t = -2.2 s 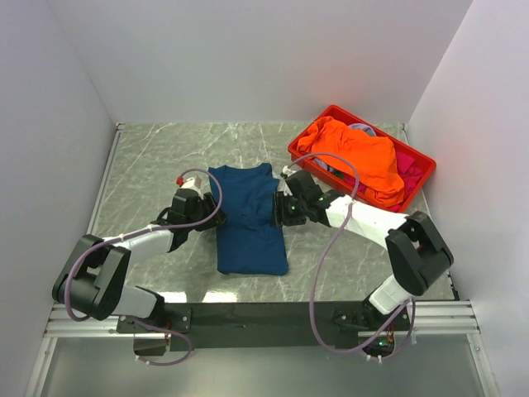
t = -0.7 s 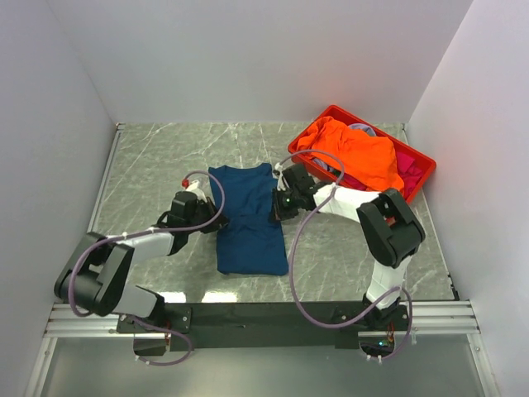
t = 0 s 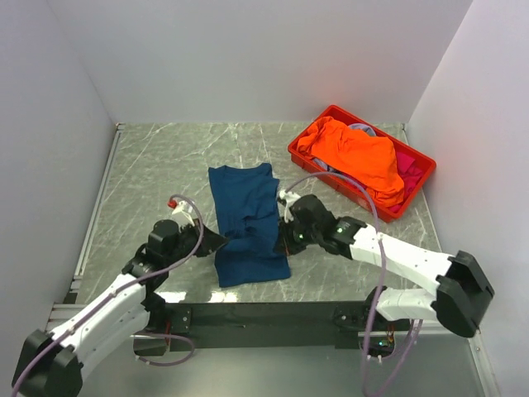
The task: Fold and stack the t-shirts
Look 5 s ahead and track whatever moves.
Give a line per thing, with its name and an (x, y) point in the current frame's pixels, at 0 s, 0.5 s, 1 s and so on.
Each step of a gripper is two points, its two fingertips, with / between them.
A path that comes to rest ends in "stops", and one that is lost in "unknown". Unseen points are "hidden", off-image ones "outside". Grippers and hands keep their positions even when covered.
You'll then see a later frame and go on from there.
dark blue t-shirt: (248, 224) (249, 234) (250, 243) (252, 253) (253, 262) (252, 262) (249, 250) (246, 226) stops
left gripper: (229, 241)/(227, 238) (231, 274)/(231, 271) (233, 307)/(235, 304) (242, 332)/(241, 324) (256, 305)/(240, 272) (246, 241)/(236, 213) (241, 211)/(232, 184) (237, 186)/(225, 161) (225, 180)/(206, 155) (216, 197)/(194, 170) (216, 201)/(193, 174)
right gripper: (278, 252)/(277, 247) (286, 279)/(285, 274) (295, 305)/(292, 302) (298, 321)/(293, 311) (286, 302)/(273, 269) (257, 245)/(251, 214) (249, 220)/(244, 192) (248, 201)/(245, 170) (252, 228)/(250, 197) (255, 265)/(249, 233) (253, 270)/(247, 237)

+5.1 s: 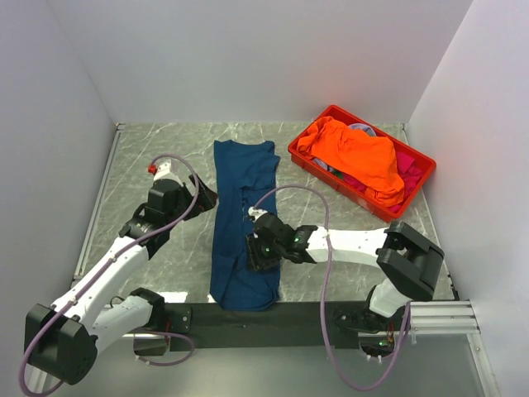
left gripper: (216, 202)/(193, 175) (214, 203)/(192, 175) (214, 205)/(191, 177) (213, 206)/(191, 179) (213, 206)/(191, 179) (216, 210)/(196, 182) (224, 223)/(210, 196) (242, 260)/(240, 240) (241, 277)/(240, 259) stops
right gripper: (253, 270)/(247, 237) (251, 286)/(244, 255) (246, 292)/(238, 262) (241, 298)/(232, 267) (253, 289)/(244, 259) (252, 302)/(242, 271) (256, 303)/(247, 271) (278, 275)/(275, 240) (283, 278)/(280, 242) stops

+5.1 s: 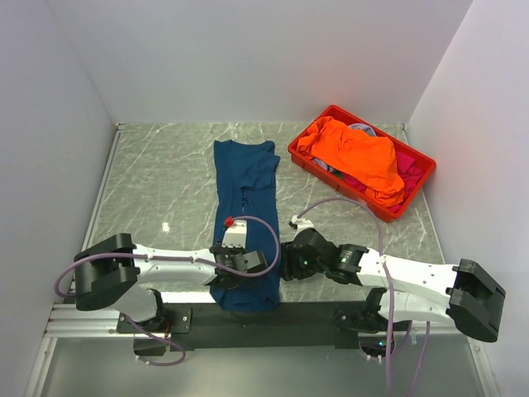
left gripper: (239, 280)/(239, 261) (240, 280)/(240, 262) (240, 282)/(240, 265) (240, 283)/(240, 265) (242, 294)/(244, 274) (247, 305)/(252, 282) (252, 308)/(258, 282) (238, 306)/(240, 274) (229, 313)/(228, 280) (228, 313)/(226, 283) (226, 314)/(225, 295)
right gripper: (283, 280)/(281, 244) (283, 280)/(281, 245) (283, 282)/(280, 247) (283, 283)/(279, 248) (283, 283)/(279, 248) (283, 283)/(279, 248) (282, 287)/(278, 252) (279, 302)/(273, 268) (275, 310)/(269, 274) (275, 307)/(271, 274) (275, 312)/(271, 288)

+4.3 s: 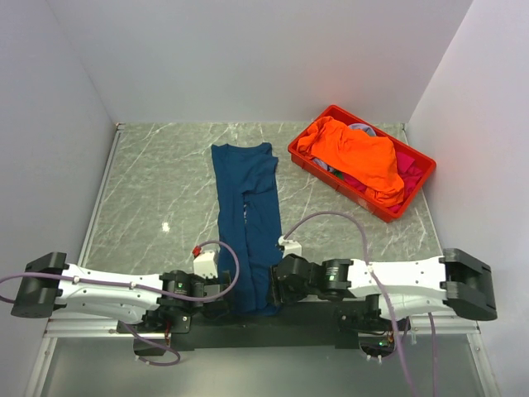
dark blue t-shirt: (247, 229) (247, 229) (247, 230) (247, 232) (247, 233) (247, 230) (245, 213) (245, 206) (246, 203) (246, 200) (246, 197)
left gripper: (228, 313)/(226, 280) (227, 314)/(225, 291) (226, 315)/(225, 302) (227, 317)/(226, 307) (228, 319)/(227, 312) (229, 309)/(229, 304) (231, 263)/(229, 259) (224, 233)/(223, 229) (226, 218)/(224, 214) (225, 212)/(223, 208) (227, 202)/(218, 184)
right gripper: (275, 306)/(271, 270) (275, 310)/(271, 284) (276, 312)/(273, 297) (280, 312)/(277, 300) (283, 311)/(281, 303) (283, 301)/(281, 296) (272, 261)/(270, 256) (265, 226)/(264, 221) (267, 208)/(266, 203) (269, 200)/(268, 195) (273, 193)/(270, 172)

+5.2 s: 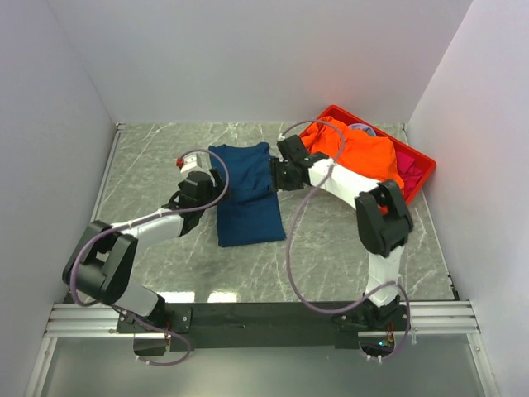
dark blue t-shirt: (247, 195) (248, 196) (248, 198) (248, 203) (247, 204) (246, 206) (246, 207) (246, 207) (249, 218) (256, 239) (266, 265)
left gripper: (229, 196)/(215, 170) (249, 217)/(236, 191) (262, 235)/(249, 211) (257, 248)/(243, 223) (246, 256)/(236, 228) (236, 263)/(228, 234) (238, 260)/(229, 235) (239, 260)/(234, 247) (237, 270)/(236, 265) (235, 289)/(235, 284) (241, 310)/(243, 306)
right gripper: (274, 190)/(271, 159) (261, 194)/(257, 164) (252, 195)/(248, 166) (256, 199)/(252, 169) (267, 219)/(263, 189) (278, 240)/(274, 209) (279, 249)/(275, 218) (280, 251)/(277, 231) (287, 260)/(284, 253) (297, 282)/(294, 277) (314, 303)/(310, 300)

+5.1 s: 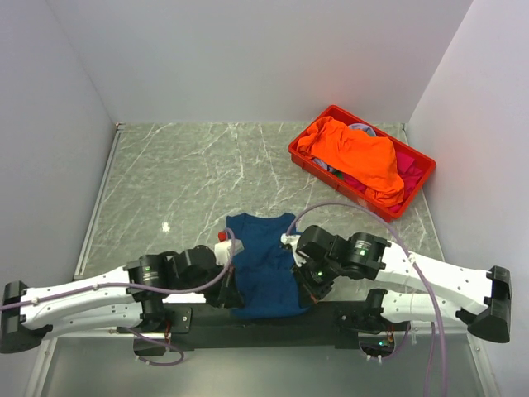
dark blue t-shirt: (266, 267) (267, 256) (267, 249) (265, 246) (264, 244) (265, 243) (265, 242) (264, 243) (262, 243) stops
left gripper: (241, 308)/(243, 304) (245, 282)/(247, 278) (244, 258)/(245, 253) (239, 243)/(239, 238) (240, 237)/(236, 221) (246, 230)/(233, 200) (265, 246)/(251, 218) (266, 267)/(255, 242) (251, 261)/(235, 234) (242, 256)/(223, 230) (249, 250)/(229, 226)
right gripper: (316, 303)/(312, 299) (307, 270)/(303, 266) (299, 244)/(296, 239) (292, 226)/(289, 223) (287, 217)/(281, 202) (284, 212)/(274, 179) (271, 229)/(264, 196) (265, 238)/(255, 208) stops

